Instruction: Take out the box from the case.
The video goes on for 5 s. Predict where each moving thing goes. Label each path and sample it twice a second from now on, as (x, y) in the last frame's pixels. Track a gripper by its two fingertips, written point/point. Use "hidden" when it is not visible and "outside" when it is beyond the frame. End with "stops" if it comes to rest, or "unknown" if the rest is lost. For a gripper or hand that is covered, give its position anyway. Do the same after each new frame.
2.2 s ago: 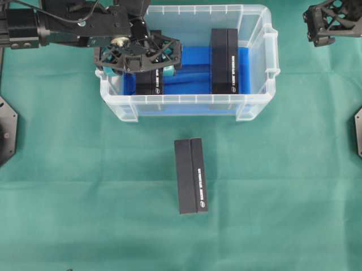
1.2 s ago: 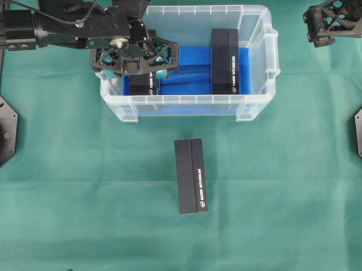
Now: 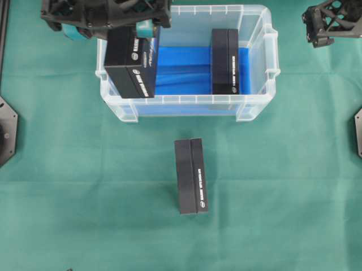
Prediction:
black cardboard box: (132, 49) (130, 48) (128, 47) (128, 47) (128, 46) (127, 48) (128, 77) (123, 128) (114, 157) (114, 165) (115, 167)
robot's left gripper: (114, 32)/(146, 31) (110, 30)/(142, 30) (109, 30)/(142, 30) (109, 30)/(142, 30) (110, 30)/(142, 29) (109, 29)/(142, 29) (112, 65)/(145, 66) (103, 136)/(137, 136) (94, 154)/(128, 154) (90, 161)/(122, 162) (93, 164)/(120, 164)

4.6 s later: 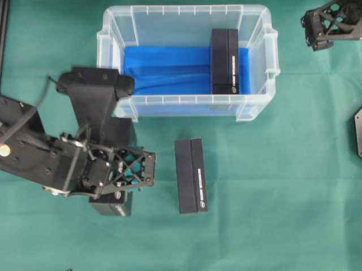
black cardboard box: (114, 167) (116, 167) (122, 170) (128, 173) (129, 175) (130, 177) stops
robot's left gripper: (95, 164)/(126, 166) (95, 165)/(122, 165) (109, 170)/(134, 171) (114, 173)/(139, 174) (105, 175)/(146, 177) (104, 179)/(145, 180) (95, 179)/(141, 178) (76, 171)/(126, 170) (45, 175)/(95, 177) (2, 174)/(51, 174) outside/(42, 116)

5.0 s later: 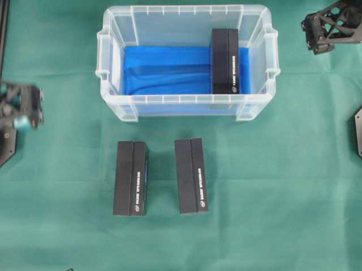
robot's left gripper: outside/(42, 115) outside/(36, 60) outside/(39, 58) outside/(39, 58) outside/(39, 58) outside/(42, 57) stops
robot's right gripper: (308, 38)/(350, 33) (309, 39)/(352, 34) (309, 39)/(352, 35) (308, 40)/(351, 39) (273, 49)/(315, 48) (215, 51)/(257, 50) (204, 51)/(246, 50) stops

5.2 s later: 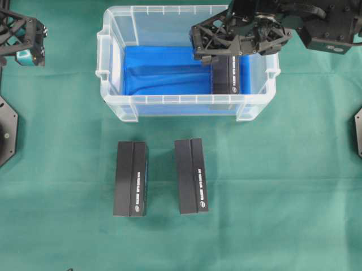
black cardboard box: (225, 64) (225, 64) (225, 64) (225, 64) (224, 64) (225, 64) (226, 63) (228, 60) (236, 52) (240, 43) (243, 36)
robot's right gripper: (207, 50)/(249, 49) (209, 54)/(251, 52) (209, 60)/(248, 58) (208, 64)/(245, 62) (204, 66)/(242, 64) (209, 66)/(237, 64) (209, 64)/(237, 64) (215, 60)/(243, 61) (223, 45)/(253, 46) (225, 29)/(259, 31) (228, 18)/(264, 20)

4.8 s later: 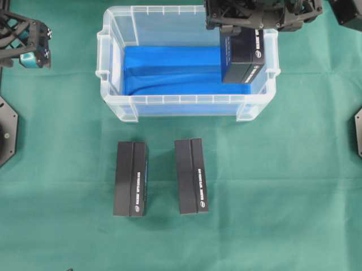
black cardboard box: (242, 37) (245, 35) (246, 35) (246, 36) (246, 38) (249, 56) (257, 95) (260, 129) (255, 148) (249, 166) (246, 174)
robot's left gripper: (4, 59)/(50, 59) (4, 59)/(50, 59) (5, 60)/(50, 61) (5, 61)/(51, 62) (5, 62)/(51, 63) (5, 63)/(51, 64) (5, 63)/(51, 64) (5, 65)/(51, 66) stops
robot's right gripper: (227, 19)/(262, 22) (230, 17)/(266, 18) (230, 16)/(267, 18) (229, 17)/(266, 19) (230, 19)/(267, 20) (228, 39)/(266, 38) (239, 92)/(278, 89) (246, 130)/(285, 130) (235, 144)/(274, 143) (235, 163)/(268, 163) (234, 173)/(264, 173)

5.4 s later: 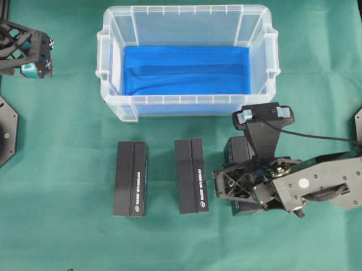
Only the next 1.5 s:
robot's right gripper: (234, 172)/(264, 172) (235, 171)/(265, 171) (229, 169)/(270, 169) (230, 166)/(272, 167)

